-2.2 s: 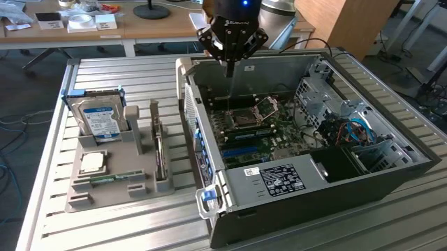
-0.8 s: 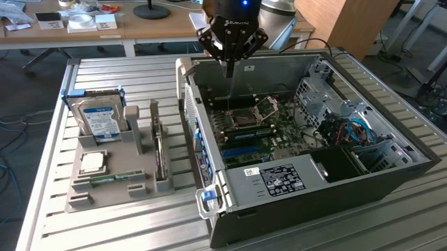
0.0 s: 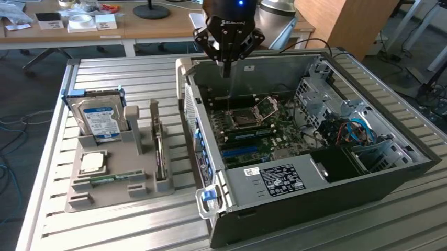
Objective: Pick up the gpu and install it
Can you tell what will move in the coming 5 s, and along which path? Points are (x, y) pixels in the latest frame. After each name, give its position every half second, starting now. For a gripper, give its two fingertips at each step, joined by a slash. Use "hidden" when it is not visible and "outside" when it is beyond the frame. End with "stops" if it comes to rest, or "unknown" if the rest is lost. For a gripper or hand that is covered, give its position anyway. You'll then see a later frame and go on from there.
gripper: (225, 76)/(225, 76) (222, 77)/(222, 77) (220, 77)/(219, 77) (219, 77)/(218, 77) (218, 77)/(218, 77) stops

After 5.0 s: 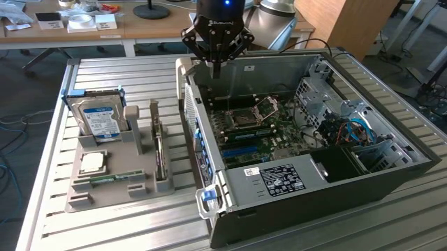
gripper: (215, 77)/(215, 77) (214, 77)/(214, 77) (214, 77)/(214, 77) (213, 78)/(213, 78) (212, 78)/(212, 78) (209, 78)/(209, 78) (204, 78)/(204, 78) (200, 79)/(200, 79) (199, 79)/(199, 79) stops

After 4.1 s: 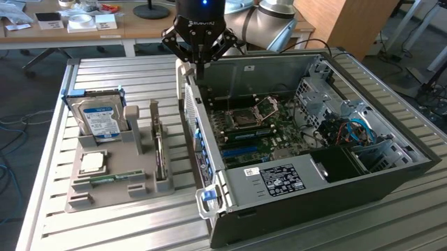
gripper: (199, 79)/(199, 79) (199, 79)/(199, 79) (195, 79)/(195, 79) (191, 80)/(191, 80) (186, 80)/(186, 80) (184, 81)/(183, 81) (184, 81)/(183, 81) (184, 81)/(183, 81) (182, 81)/(182, 81) (178, 81)/(178, 81) (178, 81)/(178, 81)

